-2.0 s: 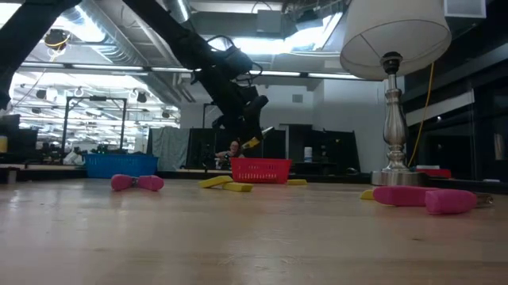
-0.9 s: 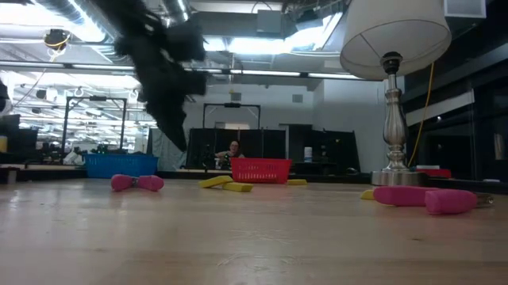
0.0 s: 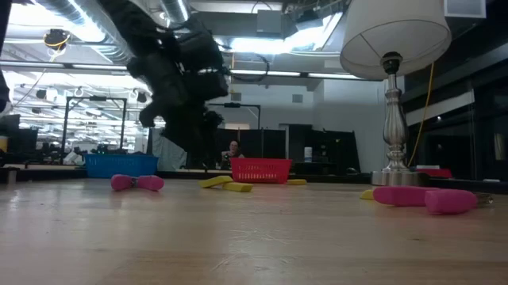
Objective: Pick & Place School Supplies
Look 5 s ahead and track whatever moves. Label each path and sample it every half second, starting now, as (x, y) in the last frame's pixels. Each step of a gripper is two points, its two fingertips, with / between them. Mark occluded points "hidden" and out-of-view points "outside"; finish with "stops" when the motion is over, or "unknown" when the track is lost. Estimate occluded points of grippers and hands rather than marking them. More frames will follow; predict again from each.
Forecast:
yellow eraser: (215, 181) (215, 181) (215, 181) (215, 182) (209, 160) hidden hidden hidden hidden hidden hidden
robot's left gripper: (219, 163)/(208, 164) (220, 176)/(210, 179) (219, 180)/(212, 182) (218, 184)/(213, 185) (219, 168)/(217, 168) (170, 147)/(174, 147) (131, 142)/(136, 143) (133, 141)/(144, 142) (194, 123)/(190, 118) (214, 147)/(203, 149) (241, 163)/(229, 164)

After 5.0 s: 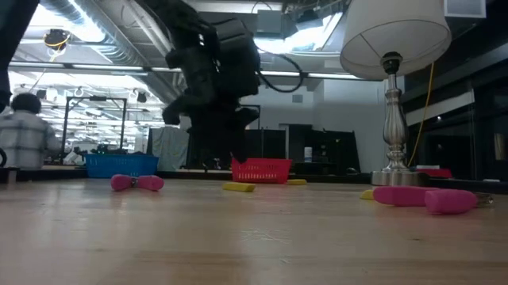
yellow eraser: (239, 187) (239, 187) (239, 187) (239, 187) (239, 187) (229, 169) (186, 147) hidden hidden hidden hidden
robot's left gripper: (241, 163)/(229, 164) (246, 168)/(234, 169) (248, 168)/(237, 169) (246, 184)/(235, 185) (242, 192)/(232, 193) (240, 175)/(240, 174) (188, 138)/(191, 138) (131, 144)/(135, 144) (137, 142)/(147, 141) (186, 83)/(190, 74) outside
robot's right gripper: outside outside outside outside outside outside outside outside outside outside (284, 50)/(296, 67)

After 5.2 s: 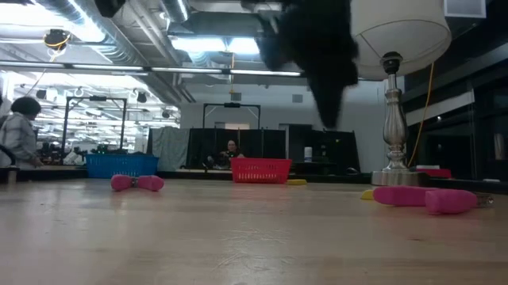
yellow eraser: (379, 195) (379, 195) (379, 195) (379, 195) (379, 195) (318, 102) hidden hidden hidden hidden hidden
robot's right gripper: (331, 126)/(335, 131) (399, 158)/(400, 160) (386, 173)/(388, 172) (393, 194)/(396, 194) (392, 208)/(394, 206) (346, 153)/(349, 157) outside outside outside outside outside

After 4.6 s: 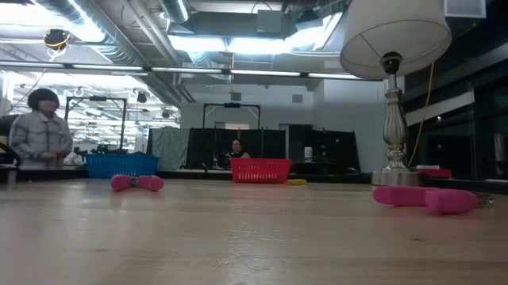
yellow eraser: hidden hidden hidden hidden hidden hidden (159, 92) (146, 114) hidden hidden hidden
robot's left gripper: outside outside outside outside outside (174, 23)/(174, 23) (149, 97)/(149, 97) (134, 119)/(134, 119) (125, 149)/(130, 150) (177, 97)/(184, 90) (184, 32)/(185, 21)
robot's right gripper: outside outside outside outside outside outside outside outside outside outside/(294, 25) (300, 122)/(317, 128)

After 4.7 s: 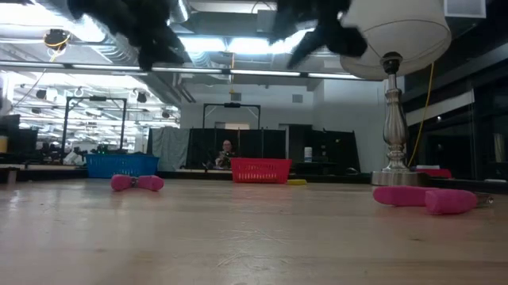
yellow eraser: (296, 182) (296, 182) (296, 182) (296, 182) (296, 182) (296, 182) (296, 182) (294, 180) (285, 175) (281, 184) (281, 184)
robot's left gripper: (184, 62)/(185, 51) (185, 24)/(187, 13) (192, 12)/(194, 2) (192, 9)/outside (191, 4)/outside (191, 2)/outside (191, 2)/outside outside outside outside (192, 39)/(198, 27)
robot's right gripper: (270, 53)/(289, 71) (308, 136)/(324, 138) (309, 151)/(319, 154) (306, 151)/(306, 151) (295, 166)/(296, 166) (296, 175)/(296, 175) (297, 176)/(297, 176) (295, 183)/(295, 183) (290, 191)/(290, 191) (277, 119)/(277, 119) (298, 65)/(307, 74)

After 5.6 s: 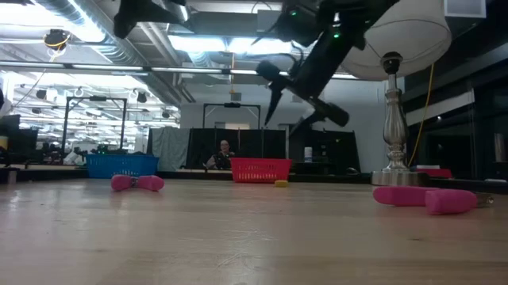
robot's left gripper: (182, 21)/(187, 7) (167, 10)/outside (165, 6)/outside (166, 4)/outside (166, 1)/outside (165, 0)/outside outside outside outside stops
robot's right gripper: (264, 124)/(286, 138) (259, 123)/(279, 131) (230, 117)/(247, 129) (268, 139)/(287, 145) (272, 165)/(291, 169) (274, 164)/(292, 169) (271, 178)/(290, 182) (272, 178)/(290, 182) (274, 182)/(286, 184) (273, 187)/(285, 189) (272, 183)/(282, 185)

